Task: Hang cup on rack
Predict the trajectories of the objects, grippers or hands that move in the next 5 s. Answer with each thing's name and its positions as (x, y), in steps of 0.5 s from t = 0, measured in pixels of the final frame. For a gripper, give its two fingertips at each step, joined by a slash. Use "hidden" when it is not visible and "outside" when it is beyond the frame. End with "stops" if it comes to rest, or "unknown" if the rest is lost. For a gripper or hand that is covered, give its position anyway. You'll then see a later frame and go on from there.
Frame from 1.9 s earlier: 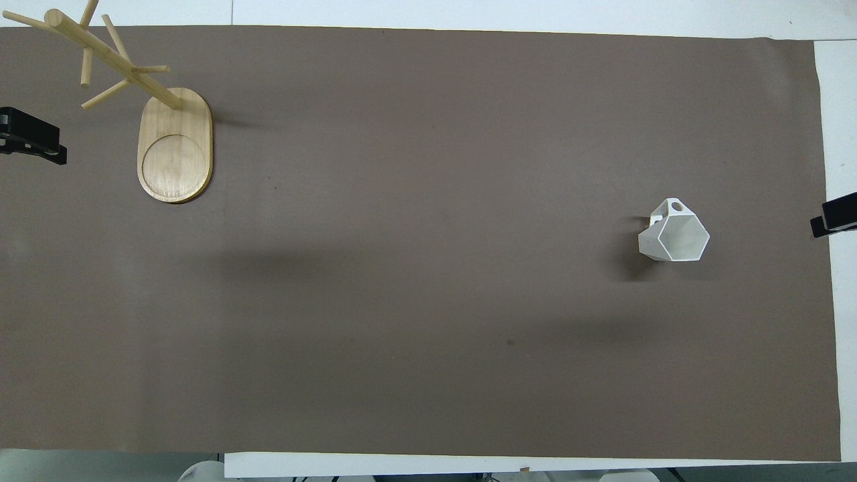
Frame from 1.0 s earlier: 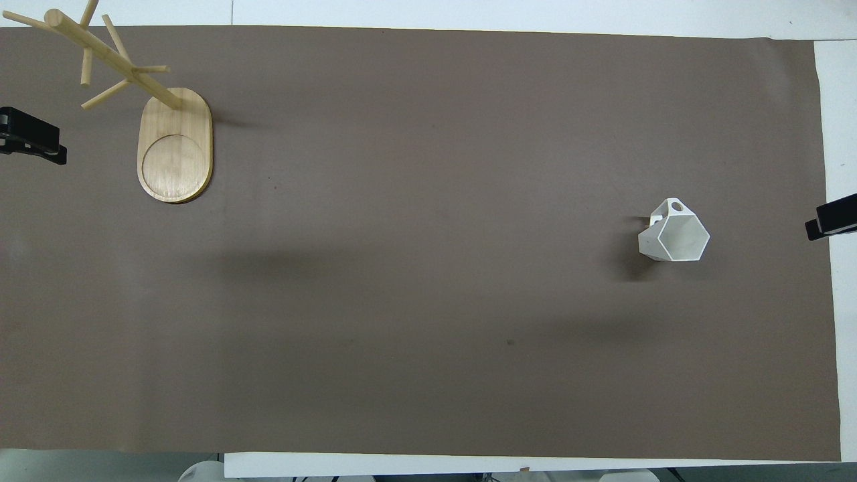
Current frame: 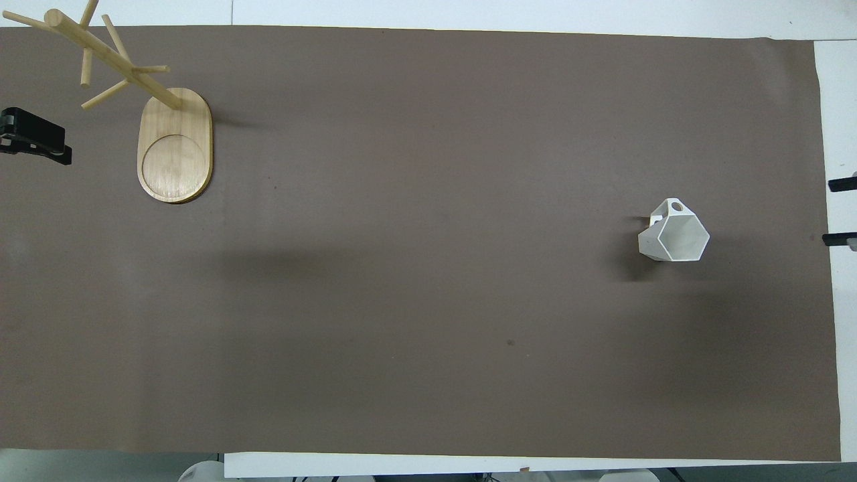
white faceted cup: (674, 232) (674, 232) (674, 232) (674, 232) (674, 232) (673, 232) (671, 231) (640, 223) (546, 180) (457, 172) (397, 168)
robot's left gripper: (60, 155)/outside (71, 155)/outside (72, 156)/outside (75, 160)/outside (74, 161)/outside (77, 164)/(2, 167) (77, 169)/(3, 172) (79, 173)/(5, 176) (131, 162)/(61, 168) (277, 157)/(214, 179) (354, 147)/(299, 173)
robot's right gripper: (832, 187)/(826, 237) (738, 218)/(739, 267) (697, 222)/(696, 269) (679, 220)/(680, 267) (669, 216)/(670, 263) (663, 215)/(665, 263) (647, 218)/(651, 265) (614, 214)/(620, 253) (508, 168)/(511, 210) (432, 151)/(426, 192) (391, 163)/(381, 203)

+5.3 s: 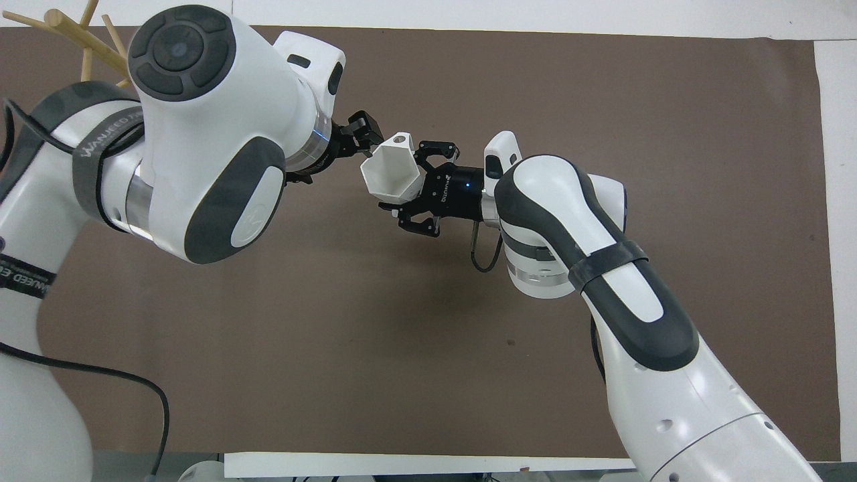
white faceted cup: (392, 170) (392, 171) (392, 171) (365, 150) (323, 120) (250, 117) (205, 95) (188, 81) (178, 89) (169, 90) (168, 90)
robot's left gripper: (372, 153)/(318, 177) (386, 184)/(346, 201) (370, 179)/(367, 180) (366, 178)/(364, 179) (293, 133)/(291, 134) (218, 132)/(216, 134) (183, 117)/(182, 119) (170, 101)/(169, 103) (148, 108)/(146, 110) (124, 83)/(108, 104) (99, 117)/(56, 153)
robot's right gripper: (390, 163)/(378, 203) (389, 163)/(377, 203) (392, 159)/(379, 202) (421, 150)/(402, 203) (534, 141)/(527, 196) (655, 124)/(648, 181) (756, 112)/(744, 175) (839, 158)/(798, 205) outside/(812, 225) outside/(821, 236) outside/(820, 243)

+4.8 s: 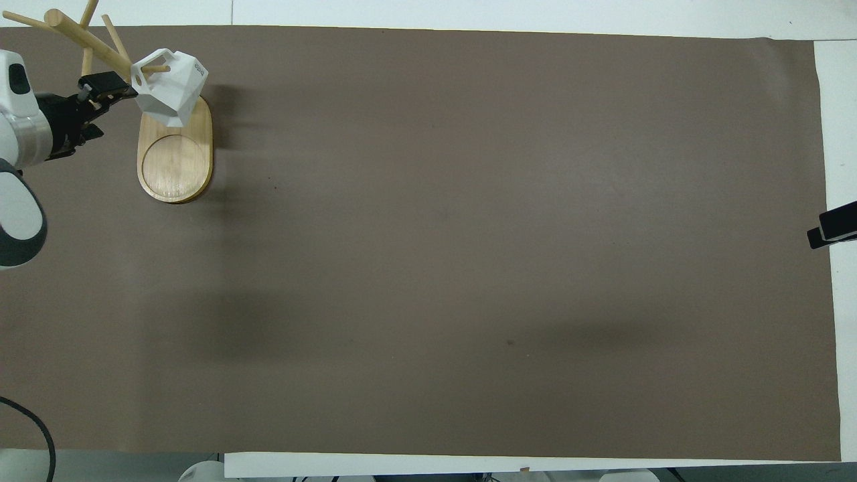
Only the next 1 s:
robot's left gripper: (125, 89)/(95, 124) (77, 161)/(16, 188) (81, 208)/(7, 219)

